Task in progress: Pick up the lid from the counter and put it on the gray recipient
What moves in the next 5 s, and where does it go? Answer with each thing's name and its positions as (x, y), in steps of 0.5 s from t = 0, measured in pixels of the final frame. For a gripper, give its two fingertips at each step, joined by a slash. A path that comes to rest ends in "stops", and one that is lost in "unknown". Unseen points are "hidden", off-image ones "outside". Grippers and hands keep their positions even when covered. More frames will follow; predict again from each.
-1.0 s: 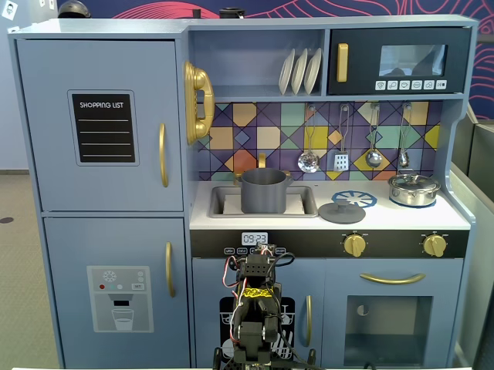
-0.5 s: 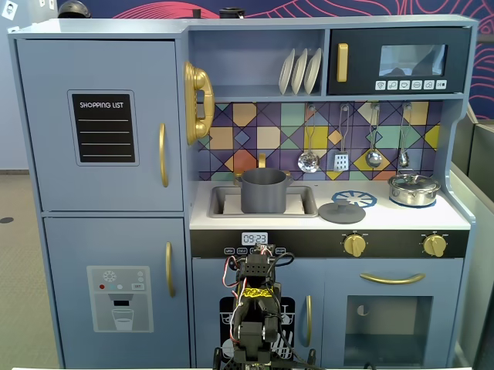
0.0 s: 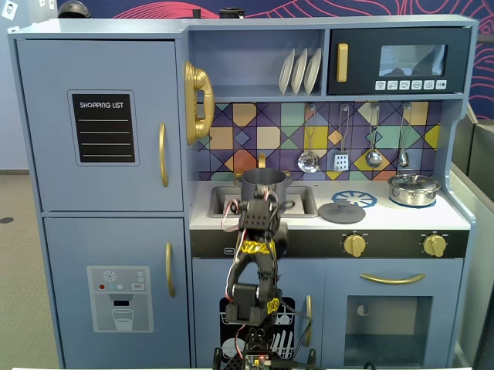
gray pot lid: (342, 212) (342, 212) (342, 212) (342, 212) (342, 212) (342, 212) (341, 211) (319, 199) (283, 179) (263, 168) (266, 172)
black robot gripper: (266, 233)/(275, 234) (287, 226)/(298, 226) (307, 220)/(322, 219) (327, 214)/(345, 211) (333, 211)/(352, 210) (337, 208)/(355, 208) (336, 206)/(348, 205) (314, 193)/(323, 192) (279, 173)/(288, 172) (259, 162)/(267, 162) (261, 165)/(269, 165)

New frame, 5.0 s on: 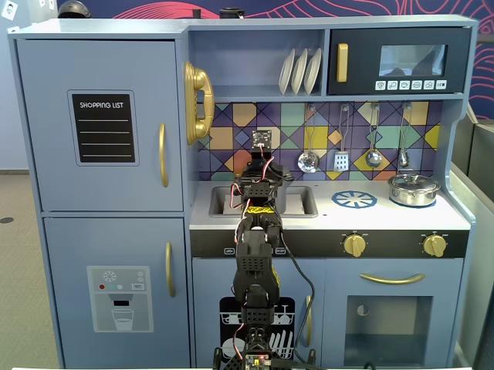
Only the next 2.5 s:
black robot gripper: (261, 165)/(269, 165) (260, 167)/(273, 167) (259, 168)/(275, 168) (259, 189)/(273, 190) (259, 225)/(269, 226) (258, 261)/(266, 262)

